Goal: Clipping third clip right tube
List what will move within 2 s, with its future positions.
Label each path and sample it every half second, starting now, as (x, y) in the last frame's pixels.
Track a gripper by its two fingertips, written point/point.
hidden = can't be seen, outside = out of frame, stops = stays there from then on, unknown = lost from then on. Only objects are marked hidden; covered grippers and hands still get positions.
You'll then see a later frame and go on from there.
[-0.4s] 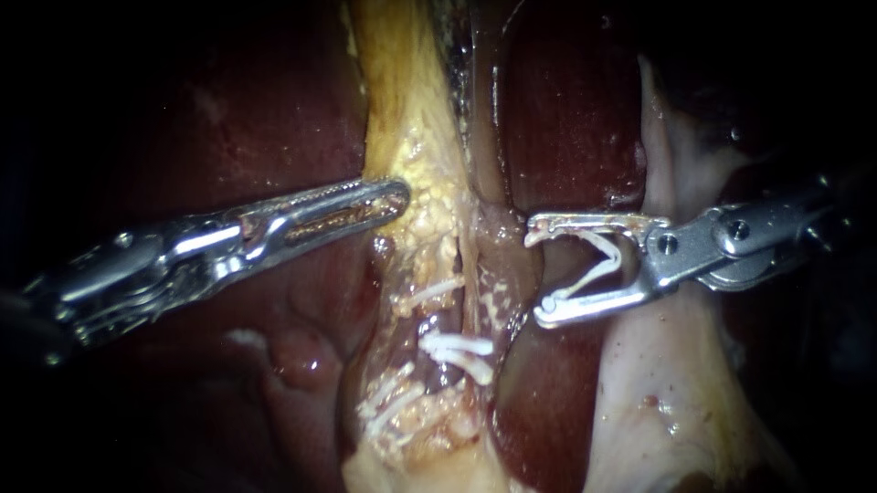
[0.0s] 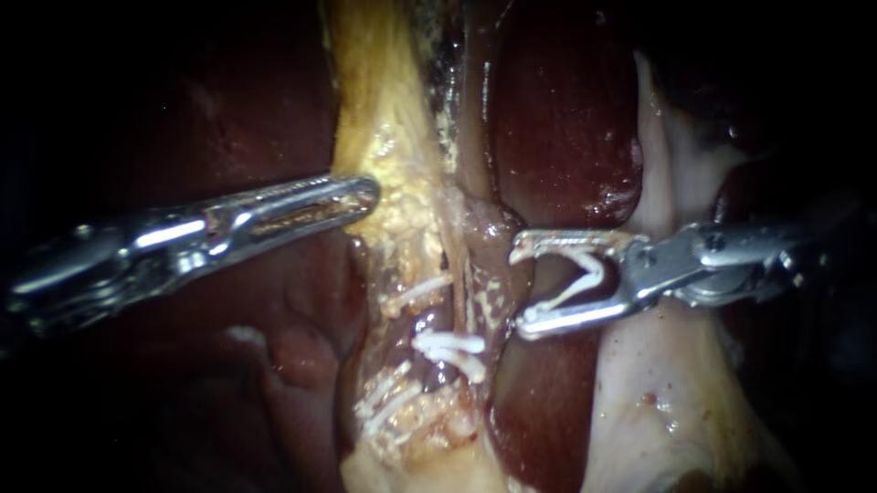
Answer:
white surgical clip: (562, 278) (478, 308) (462, 314) (430, 304) (428, 242)
yellowish gallbladder: (391, 126) (364, 119) (360, 116) stops
left gripper: (378, 192)/(373, 199) (317, 185)/(312, 193) (310, 182)/(306, 190) stops
right gripper: (511, 242)/(518, 330) (443, 285)/(438, 345) (415, 293)/(418, 346) (373, 297)/(382, 331) (377, 231)/(381, 255)

